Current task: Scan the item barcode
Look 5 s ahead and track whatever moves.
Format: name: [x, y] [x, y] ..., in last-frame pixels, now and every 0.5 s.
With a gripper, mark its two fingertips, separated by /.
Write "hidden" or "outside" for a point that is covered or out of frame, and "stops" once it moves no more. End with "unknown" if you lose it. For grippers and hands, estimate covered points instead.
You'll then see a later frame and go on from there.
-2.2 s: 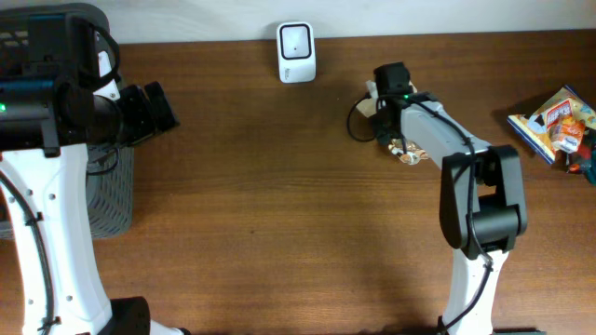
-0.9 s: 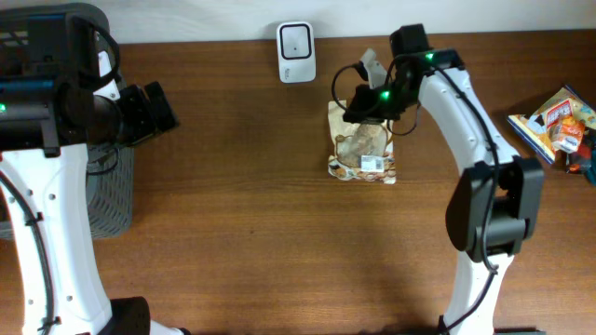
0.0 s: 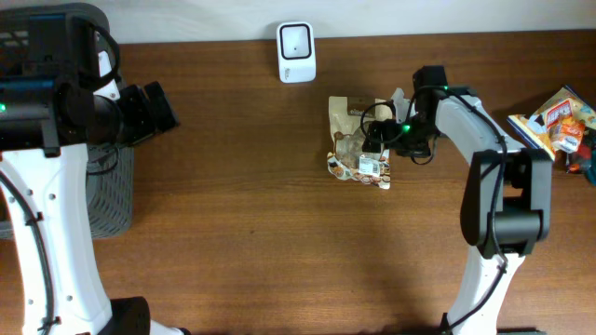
beige snack pouch: [359, 141] [340, 142] [352, 141] [352, 141] [351, 140] [351, 140] [364, 130] [327, 121] [304, 179] [308, 172] [312, 165]
right gripper: [364, 149]/[367, 135] [365, 154]/[368, 147] [401, 125]/[401, 114] [337, 166]/[333, 151] [321, 191]/[328, 181] [328, 181]/[335, 174] [339, 171]/[346, 164] [311, 136]/[314, 129] [326, 175]/[329, 170] [319, 174]/[324, 169] [313, 173]/[320, 168]

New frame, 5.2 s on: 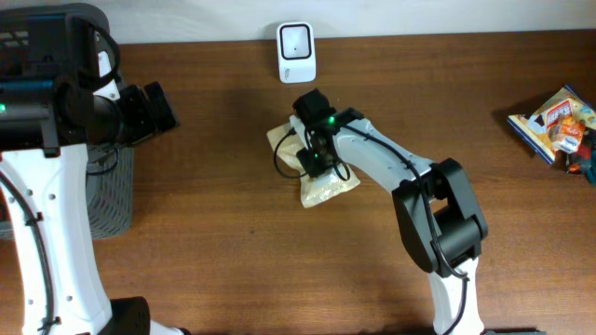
beige snack pouch: [314, 162] [295, 142] [277, 123] [286, 140] [284, 143] [281, 147] [277, 152] [276, 157] [281, 161] [286, 167] [288, 165]
right gripper: [310, 173]/[319, 167] [301, 156]/[309, 151] [292, 139]/[300, 134] [298, 155]/[306, 148] [294, 153]/[302, 147] [290, 152]/[298, 145] [280, 127]/[285, 120] [278, 141]/[277, 125] [279, 166]/[281, 150] [276, 180]/[287, 172] [279, 163]/[290, 158]

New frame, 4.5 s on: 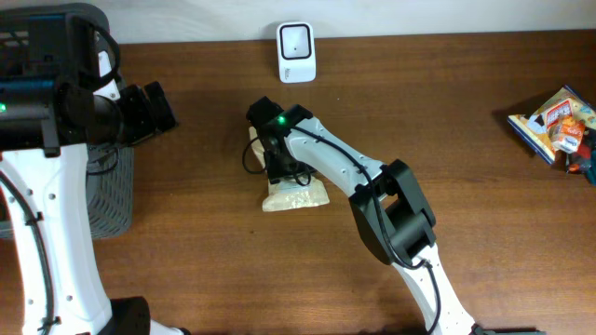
beige snack pouch: [286, 167] [288, 162] [292, 132] [306, 124] [308, 135] [313, 113] [310, 40] [332, 42] [427, 75] [522, 109] [554, 117]
right gripper: [276, 181]/[288, 173] [280, 160]/[290, 156] [289, 120]/[298, 116] [301, 103]/[308, 97] [293, 148]/[305, 144] [298, 126]/[307, 121] [296, 58]/[299, 47] [315, 57]/[319, 48] [411, 75]/[413, 66] [506, 93]/[508, 85] [488, 176]/[487, 155]

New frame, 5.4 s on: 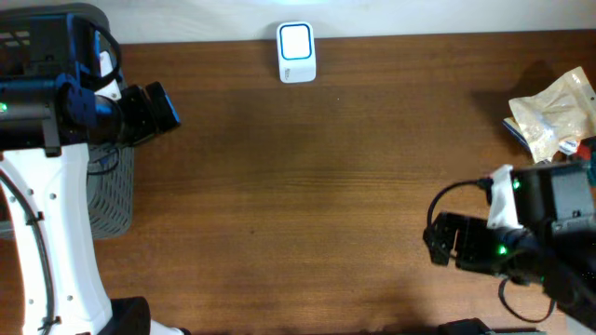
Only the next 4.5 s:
left gripper: [159, 87]/[178, 123] [159, 87]/[177, 123] [159, 87]/[177, 123] [158, 87]/[176, 123] [158, 87]/[176, 123] [152, 153]/[187, 170] [146, 204]/[196, 205] [144, 206]/[196, 206] [141, 209]/[196, 207] [140, 210]/[196, 207]
right gripper: [432, 261]/[429, 226] [424, 240]/[441, 215] [416, 220]/[453, 205] [410, 204]/[463, 196] stops

